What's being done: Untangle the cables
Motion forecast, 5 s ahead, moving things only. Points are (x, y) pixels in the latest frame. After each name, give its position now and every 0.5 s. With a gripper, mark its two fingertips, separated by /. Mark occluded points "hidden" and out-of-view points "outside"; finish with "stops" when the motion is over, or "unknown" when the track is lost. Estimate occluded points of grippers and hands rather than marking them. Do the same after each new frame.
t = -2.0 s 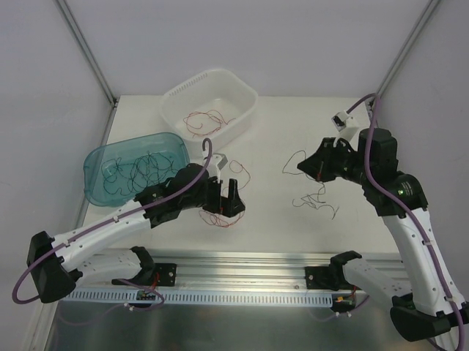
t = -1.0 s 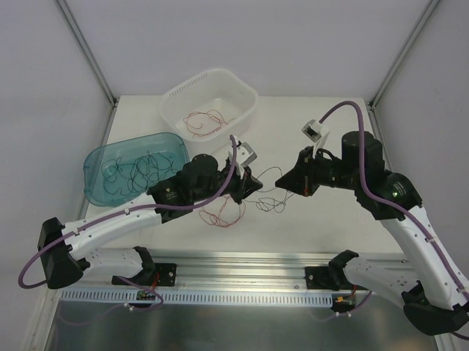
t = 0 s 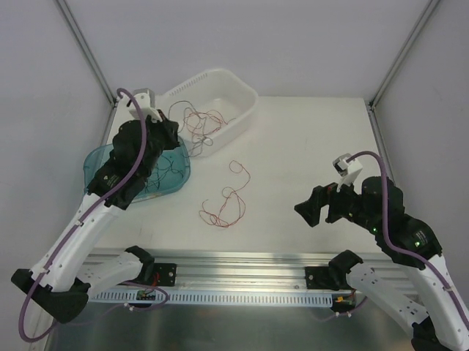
thin black cable: (193, 132) (141, 166) (138, 174) stops
thin red cable: (230, 197) (230, 197) (230, 197) (230, 197) (230, 197) (231, 196) (235, 196) (246, 199) (248, 200) (237, 176) (233, 180)
thin red cable: (223, 210) (223, 210) (223, 210) (223, 210) (224, 210) (227, 209) (235, 208) (256, 208) (261, 209) (284, 187) (274, 198)
robot's left gripper: (176, 122)/(177, 122) (124, 150)/(125, 149) (111, 183)/(131, 164) (167, 189)/(190, 181) (207, 199)/(228, 202) (219, 204)/(223, 205) (207, 183)/(207, 183) (225, 196)/(244, 195) (245, 203)/(245, 203) (228, 180)/(229, 180) (221, 193)/(222, 193)
robot's right gripper: (296, 206)/(318, 195) (293, 212)/(315, 203) (288, 214)/(309, 205) (272, 215)/(293, 211) (250, 209)/(263, 208) (238, 203)/(244, 203) (262, 190)/(262, 190) (274, 193)/(274, 193) (282, 195)/(282, 195) (327, 170)/(327, 170) (309, 193)/(319, 194)

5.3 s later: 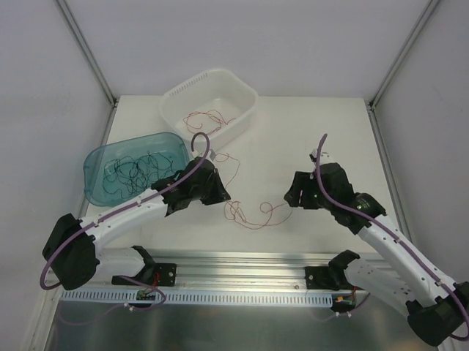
thin red cable: (234, 190) (235, 193) (236, 195) (240, 195) (240, 191) (215, 186) (224, 149) (218, 119) (212, 89) (210, 70) (233, 97)
thin red cable: (258, 214) (258, 216) (257, 216) (281, 194) (327, 166) (338, 170) (304, 217) stops
robot's left gripper: (229, 197)/(230, 197) (232, 199)/(233, 199) (233, 199)/(233, 199) (226, 200)/(227, 200) (198, 204)/(198, 204) (201, 203)/(202, 202) (213, 133)/(214, 133) (202, 99)/(202, 99) (200, 76)/(201, 76) (197, 50)/(197, 50) (227, 79)/(227, 78)
robot's right gripper: (286, 196)/(301, 197) (256, 204)/(267, 203) (242, 214)/(251, 213) (248, 215)/(248, 215) (344, 159)/(344, 159) (336, 164)/(336, 164) (294, 212)/(295, 212) (282, 214)/(283, 214) stops

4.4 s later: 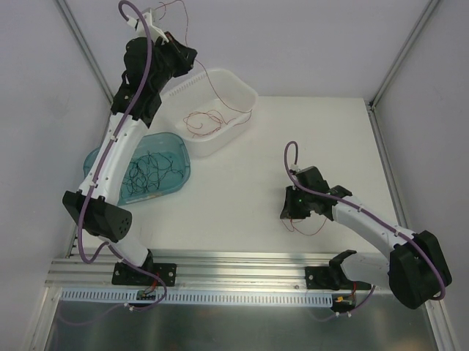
thin red cable: (207, 67) (230, 93) (249, 111) (235, 85) (212, 70) (219, 104) (220, 123) (218, 132) stops
robot's left gripper: (195, 51)/(195, 50) (222, 70)/(223, 69) (247, 97)/(247, 97) (219, 54)/(220, 54) (199, 47)/(200, 47) (201, 93)/(202, 93) (191, 118)/(201, 120) (209, 109)/(231, 117) (215, 153)/(237, 158) (223, 167)/(229, 167) (227, 161)/(227, 161)
robot's right gripper: (281, 216)/(282, 216) (281, 217)/(282, 217) (281, 217)/(282, 217) (281, 217)/(282, 217) (280, 217)/(282, 217) (280, 217)/(281, 217) (280, 218)/(281, 218) (280, 218)/(281, 218) (275, 215)/(287, 214) (277, 212)/(298, 211) (280, 213)/(302, 212)

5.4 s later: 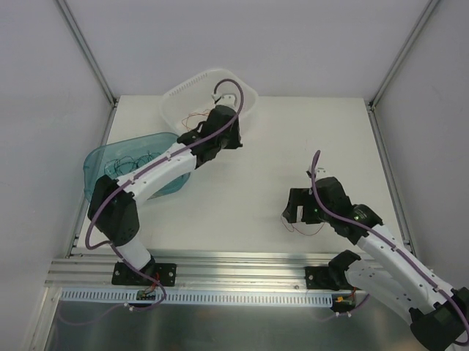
thin red cable: (215, 124) (208, 121) stops
thin red cable: (303, 220) (303, 220) (303, 220) (303, 220) (303, 220) (285, 194) (253, 147) (221, 101) (207, 109) (203, 114) (202, 114)
robot's left gripper: (238, 137)/(239, 137) (207, 99)/(209, 99) (205, 118)/(226, 111) (242, 161)/(265, 165) (275, 207)/(292, 213) (280, 207)/(280, 207) (248, 131)/(249, 131) (197, 70)/(198, 70) (184, 110)/(209, 109) (154, 153)/(181, 150) (129, 206)/(156, 204)
robot's right gripper: (284, 213)/(307, 212) (288, 215)/(311, 214) (293, 216)/(318, 215) (314, 213)/(341, 217) (321, 215)/(348, 223) (323, 216)/(349, 224) (323, 216)/(350, 224) (323, 216)/(349, 224) (322, 216)/(349, 224) (334, 206)/(363, 214) (361, 211)/(391, 219)

